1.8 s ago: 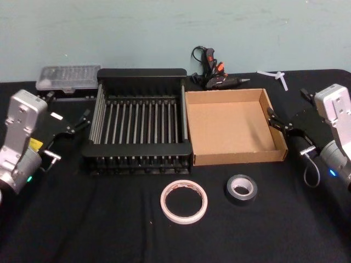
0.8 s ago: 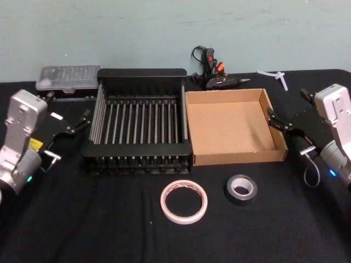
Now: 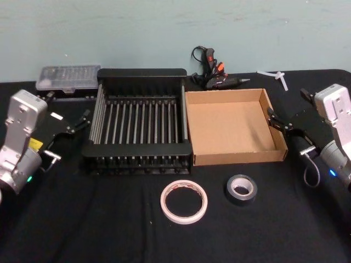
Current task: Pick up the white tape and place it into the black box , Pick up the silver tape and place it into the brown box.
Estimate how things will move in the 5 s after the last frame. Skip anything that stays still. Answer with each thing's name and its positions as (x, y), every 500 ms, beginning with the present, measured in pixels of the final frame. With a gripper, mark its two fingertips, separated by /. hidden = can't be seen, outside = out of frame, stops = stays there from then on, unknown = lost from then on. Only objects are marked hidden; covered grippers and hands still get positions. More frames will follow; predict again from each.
robot's right gripper: (270, 106)/(301, 90) (268, 106)/(300, 90) (262, 115)/(293, 99) (256, 132)/(287, 117) (252, 163)/(282, 149) (248, 183)/(277, 169) (245, 181)/(273, 168) (242, 181)/(270, 167) (239, 182)/(266, 169) (239, 183)/(266, 169) (242, 181)/(262, 171)

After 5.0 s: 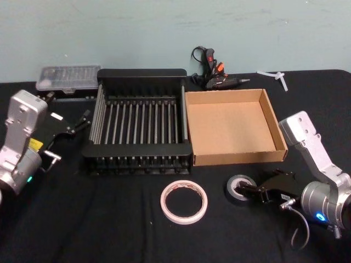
silver tape roll: (241, 191) (246, 188) (245, 185) (246, 174) (251, 151) (254, 128) (251, 112) (243, 110) (238, 113) (237, 116) (237, 118)
robot's right gripper: (242, 181)/(263, 171) (249, 178)/(257, 174) (251, 177)/(256, 175) (250, 165)/(255, 163) (257, 140)/(262, 138) (260, 115)/(265, 113) (258, 98)/(263, 96) (248, 96)/(253, 94) (242, 102)/(246, 100) (239, 103)/(249, 99) (232, 105)/(255, 96)

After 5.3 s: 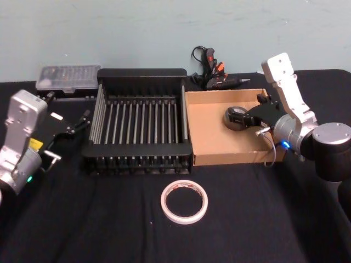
robot's right gripper: (230, 107)/(258, 95) (231, 107)/(258, 96) (233, 114)/(260, 102) (224, 138)/(251, 122) (210, 164)/(235, 144) (195, 184)/(218, 162) (187, 194)/(210, 171) (183, 196)/(206, 173) (183, 198)/(205, 176) stops

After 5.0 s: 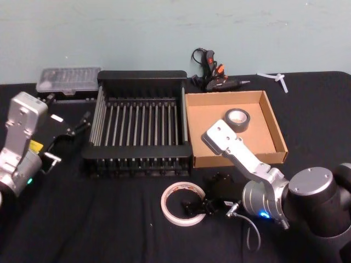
white tape roll: (184, 202) (184, 202) (186, 206) (186, 200) (185, 190) (185, 176) (182, 143) (172, 116) (157, 98) (145, 99) (142, 104)
robot's right gripper: (183, 198)/(204, 177) (188, 193)/(199, 181) (194, 188)/(196, 185) (193, 185)/(196, 183) (192, 171)/(195, 169) (193, 155)/(196, 152) (192, 123)/(195, 120) (183, 97)/(186, 94) (168, 78)/(171, 76) (155, 82)/(158, 80) (152, 87)/(155, 85)

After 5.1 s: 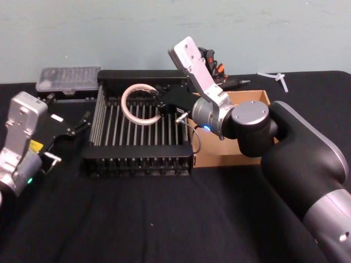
white tape roll: (141, 105) (145, 122) stops
robot's right gripper: (152, 87)/(155, 85) (148, 89)/(158, 81) (142, 93)/(163, 77) (141, 94)/(165, 77) (145, 88)/(170, 71) (166, 81)/(194, 64) (210, 80)/(241, 65) (240, 91)/(272, 78) (244, 106)/(275, 94) stops

